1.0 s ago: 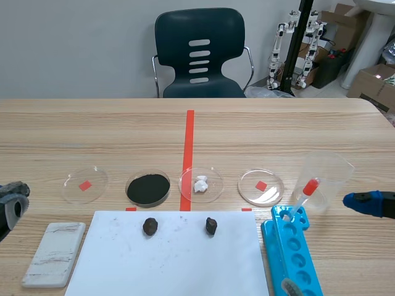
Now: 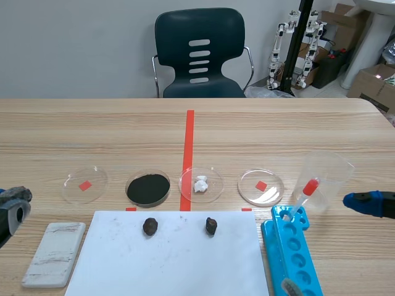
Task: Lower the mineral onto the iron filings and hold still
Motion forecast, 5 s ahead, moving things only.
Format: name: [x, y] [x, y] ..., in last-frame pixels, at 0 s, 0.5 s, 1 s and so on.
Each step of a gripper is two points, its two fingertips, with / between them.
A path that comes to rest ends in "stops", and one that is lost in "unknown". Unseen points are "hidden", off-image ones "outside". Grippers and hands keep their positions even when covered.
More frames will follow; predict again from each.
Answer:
gray mineral rock: [16, 196] [67, 186] hidden hidden hidden hidden hidden hidden hidden hidden [94, 163]
robot's left gripper: [6, 198]/[17, 204] [61, 190]/[70, 194] [126, 182]/[134, 183] [139, 164]/[147, 164] [138, 175]/[146, 175] [138, 182]/[146, 182] [136, 187]/[143, 188] [136, 188]/[143, 188] [139, 168]/[147, 168] [114, 141]/[123, 142] [89, 168]/[98, 172]

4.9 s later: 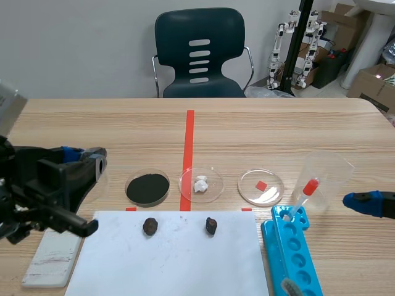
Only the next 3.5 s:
gray mineral rock: [94, 154] [95, 200] stops
robot's left gripper: [87, 157]/[96, 160] [86, 200]/[97, 207] stops

